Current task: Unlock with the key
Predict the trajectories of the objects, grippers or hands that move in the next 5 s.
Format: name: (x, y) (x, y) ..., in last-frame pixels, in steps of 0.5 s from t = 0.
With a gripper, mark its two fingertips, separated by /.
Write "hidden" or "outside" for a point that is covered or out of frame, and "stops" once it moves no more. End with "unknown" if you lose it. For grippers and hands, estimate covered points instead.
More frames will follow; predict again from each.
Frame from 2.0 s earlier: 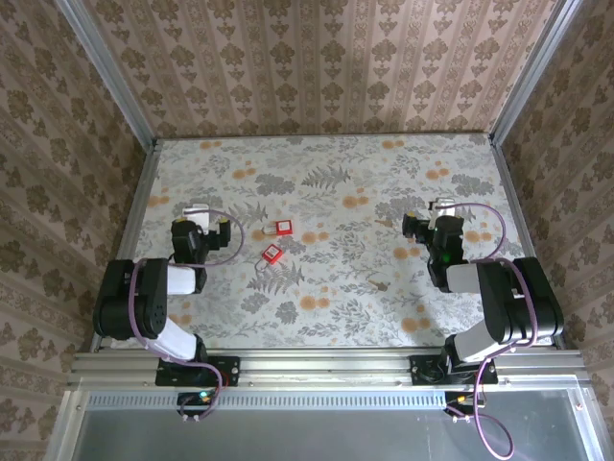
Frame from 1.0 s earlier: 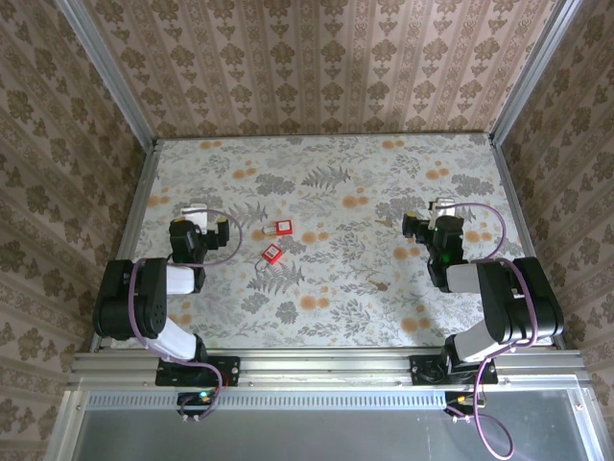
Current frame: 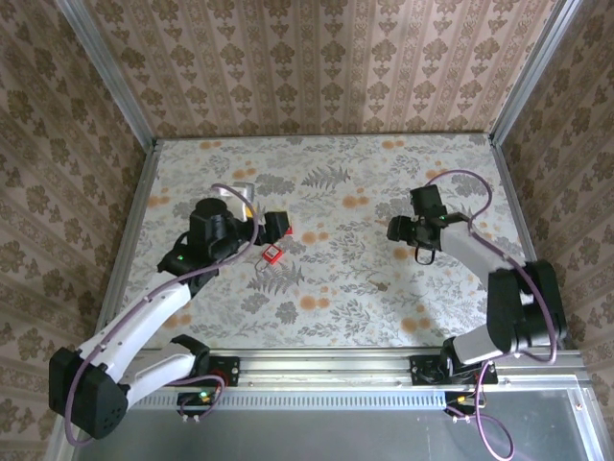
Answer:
brass key: (385, 223) (385, 223) (385, 223) (387, 223) (388, 227) (366, 228) (365, 235) (365, 243) (381, 246) (388, 245) (388, 242)
robot's left gripper: (255, 209)/(285, 213) (270, 231)/(298, 234) (273, 235)/(301, 237) (296, 240)/(323, 241) (332, 238)/(349, 229) (354, 245)/(360, 228) (347, 251)/(349, 230) (335, 250)/(338, 230) (316, 236)/(332, 225) (302, 248)/(322, 239) (297, 250)/(317, 241)
robot's right gripper: (395, 231)/(417, 236) (393, 224)/(407, 228) (393, 224)/(402, 227) (399, 225)/(399, 225) (393, 220)/(393, 221) (365, 217)/(365, 217) (349, 227)/(349, 227) (356, 234)/(371, 237) (398, 239)/(417, 242) (396, 234)/(411, 236) (395, 237)/(404, 238)

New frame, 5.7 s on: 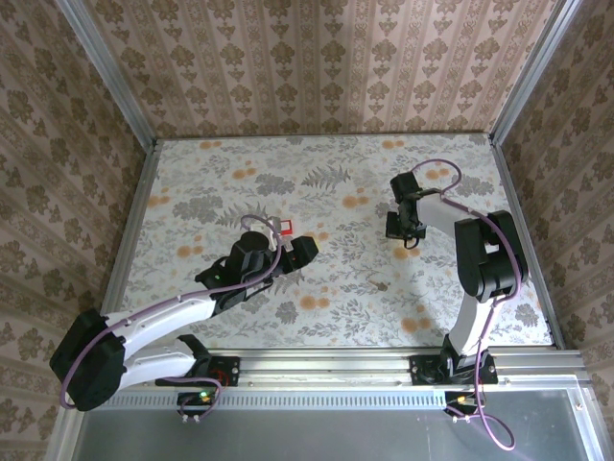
brass key: (387, 239) (387, 243) (381, 240) (363, 246) (354, 253) (348, 254) (348, 254) (350, 254) (351, 255) (342, 229) (340, 227)
robot's left gripper: (296, 254)/(316, 245) (312, 252)/(330, 242) (348, 255)/(357, 239) (357, 256)/(356, 233) (355, 255)/(351, 231) (356, 256)/(353, 233) (356, 251)/(353, 237) (355, 248)/(353, 239) (352, 241)/(352, 241) (341, 217)/(342, 216) (340, 215)/(340, 215)
robot's right gripper: (398, 235)/(399, 235) (396, 240)/(396, 240) (388, 223)/(389, 223) (362, 232)/(362, 232) (355, 242)/(355, 242) (350, 245)/(350, 245) (351, 250)/(352, 250) (353, 251)/(353, 251) (357, 258)/(357, 258) (350, 238)/(362, 244) (344, 235)/(347, 240)

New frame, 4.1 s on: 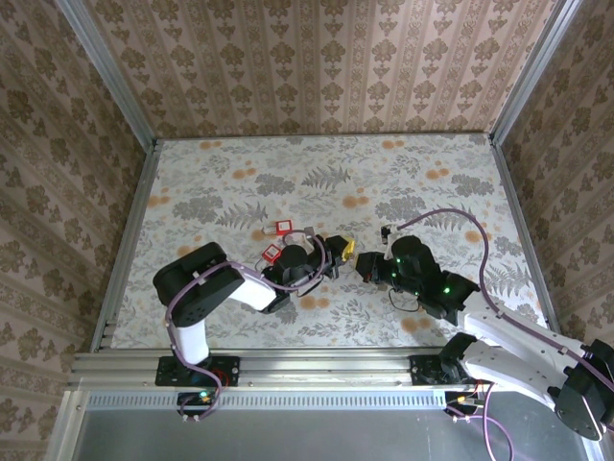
brass key: (351, 255) (340, 223) (341, 229) (341, 229) (344, 229) (346, 231) (347, 234) (347, 236) (343, 240) (349, 251) (352, 256)
robot's left gripper: (352, 241)/(352, 241) (341, 211)/(341, 211) (340, 215)/(341, 215) (343, 215)/(344, 215) (344, 212)/(344, 212) (348, 213)/(348, 213) (352, 215)/(352, 215) (352, 220)/(352, 220) (341, 228)/(347, 227) (255, 191)/(286, 188) (256, 250)/(280, 260)
robot's right gripper: (356, 259)/(358, 259) (351, 234)/(361, 241) (343, 234)/(345, 238) (339, 236)/(339, 237) (340, 241)/(340, 241) (340, 245)/(340, 245) (342, 246)/(343, 247) (344, 246)/(344, 246) (341, 246)/(342, 246) (352, 254)/(353, 254) (358, 263)/(358, 263)

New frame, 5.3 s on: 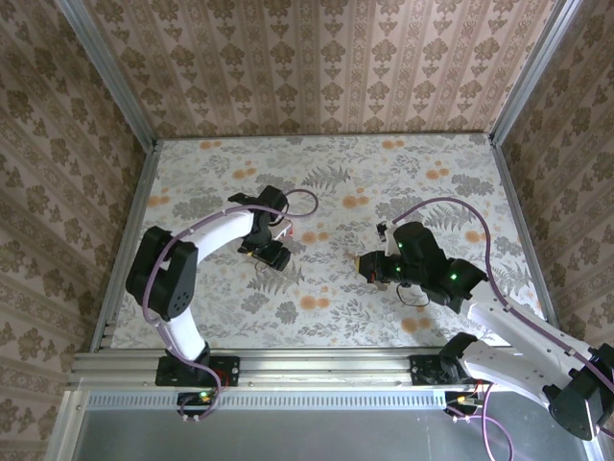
brass key: (353, 258) (354, 259) (354, 260) (351, 261) (344, 280) (333, 291) (331, 290) (330, 291) (329, 293) stops
robot's left gripper: (258, 256)/(278, 266) (258, 253)/(275, 262) (263, 255)/(275, 262) (287, 241)/(294, 250) (304, 271)/(305, 285) (309, 276)/(309, 290) (311, 279)/(310, 292) (311, 281)/(310, 295) (310, 283)/(309, 297) (308, 290)/(306, 303) (308, 289)/(307, 303)
robot's right gripper: (358, 263)/(358, 263) (358, 267)/(359, 267) (359, 266)/(360, 266) (356, 261)/(357, 261) (350, 285)/(350, 285) (340, 295)/(340, 295) (338, 295)/(338, 294) (337, 294)/(337, 294) (335, 296)/(336, 296) (332, 300)/(333, 300) (331, 299)/(332, 299)

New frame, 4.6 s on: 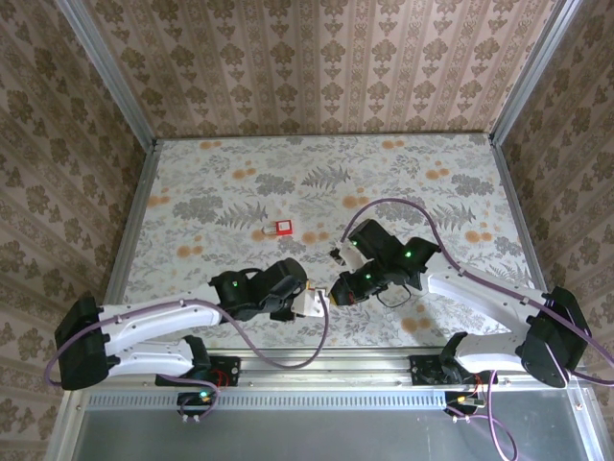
brass key: (328, 295) (328, 296) (328, 298) (328, 299) hidden (333, 285) (343, 282) (350, 283) (350, 283) hidden hidden
red padlock: hidden hidden hidden hidden hidden (318, 281) (328, 280) (335, 282) (335, 282) (341, 289) (343, 289)
robot's left gripper: (307, 290)/(306, 303) (308, 290)/(307, 304) (308, 295)/(309, 308) (308, 300)/(308, 313) (313, 296)/(313, 309) (315, 276)/(316, 288) (331, 273)/(333, 286) (331, 282)/(333, 295) (338, 284)/(339, 298) stops
robot's right gripper: (332, 301)/(332, 301) (331, 299)/(332, 299) (331, 303)/(332, 303) (332, 308)/(332, 308) (329, 304)/(329, 304) (332, 282)/(332, 282) (347, 268)/(353, 279) (353, 266)/(365, 279) (346, 276)/(359, 283) (344, 289)/(356, 291) (344, 294)/(355, 295)

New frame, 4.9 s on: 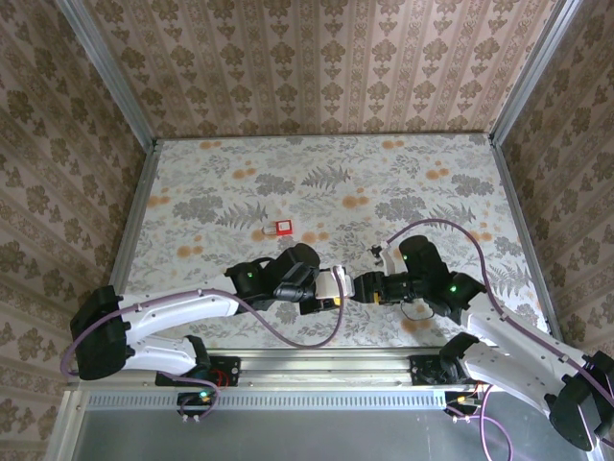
robot's left gripper: (338, 284)/(339, 298) (338, 285)/(340, 298) (339, 283)/(341, 296) (339, 283)/(341, 297) (337, 276)/(342, 300) (324, 275)/(330, 302) (326, 279)/(330, 298) (335, 288)/(336, 297) (334, 286)/(336, 295) (325, 276)/(330, 299) (332, 272)/(338, 303)
robot's right gripper: (344, 293)/(355, 294) (345, 291)/(353, 292) (346, 288)/(351, 289) (347, 288)/(350, 289) (348, 287)/(351, 288) (351, 284)/(353, 286) stops

